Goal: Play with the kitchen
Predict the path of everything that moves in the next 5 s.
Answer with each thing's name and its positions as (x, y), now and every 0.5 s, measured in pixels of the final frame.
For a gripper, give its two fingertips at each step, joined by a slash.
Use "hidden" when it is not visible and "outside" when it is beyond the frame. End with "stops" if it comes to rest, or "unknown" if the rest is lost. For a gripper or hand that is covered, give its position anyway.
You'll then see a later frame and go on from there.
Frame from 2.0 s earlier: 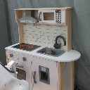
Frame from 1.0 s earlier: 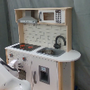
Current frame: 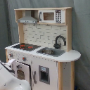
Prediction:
white toy oven door with window: (19, 76) (18, 77) (17, 77) (16, 77) (15, 78) (14, 78) (12, 78) (12, 78) (13, 78) (16, 77) (17, 77)
white robot gripper: (19, 66)/(19, 68) (17, 66)/(17, 68) (16, 67)/(16, 69) (15, 67)/(15, 69) (13, 67)/(13, 69) (12, 67)/(12, 69) (11, 67)/(11, 70) (11, 66)/(11, 72) (10, 67)/(10, 76) (10, 64)/(10, 73) (7, 59)/(8, 69)

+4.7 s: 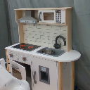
white robot gripper: (9, 63)/(10, 73) (6, 57)/(8, 67) (4, 50)/(6, 61) (3, 43)/(5, 54) (1, 39)/(5, 48) (0, 36)/(4, 46) (0, 33)/(4, 44) (2, 31)/(5, 41) (3, 29)/(6, 40) (4, 28)/(6, 39) (3, 29)/(6, 40)

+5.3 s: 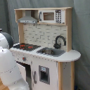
white robot gripper: (2, 30)/(5, 40) (3, 31)/(5, 41) (4, 31)/(6, 41) (6, 31)/(8, 41) (9, 33)/(10, 43) (11, 35)/(13, 45) (13, 39)/(14, 48) (14, 44)/(14, 50) (15, 47)/(12, 52) (15, 51)/(10, 53) (17, 54)/(11, 55)

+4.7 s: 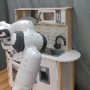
white toy oven door with window: (17, 77) (17, 77) (17, 77) (17, 77) (17, 77) (17, 77) (17, 77) (17, 77) (17, 77) (16, 78) (15, 78)
white robot gripper: (15, 52)/(10, 53) (17, 55)/(12, 56) (19, 58)/(14, 59) (22, 59)/(17, 59) (23, 60)/(19, 60) (24, 62)/(19, 62) (24, 62)/(19, 62) (23, 65)/(19, 64) (22, 67)/(18, 66) (20, 69)/(17, 68) (18, 71)/(15, 70)

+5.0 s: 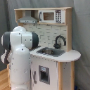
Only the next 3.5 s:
white toy oven door with window: (15, 78) (11, 78) (8, 78) (6, 78) (4, 78) stops
white robot gripper: (18, 71)/(15, 70) (14, 72)/(12, 72) (10, 74)/(9, 73) (6, 75)/(4, 74) (3, 75)/(2, 75) (3, 75)/(2, 74) (3, 74)/(1, 73) (3, 73)/(1, 73)

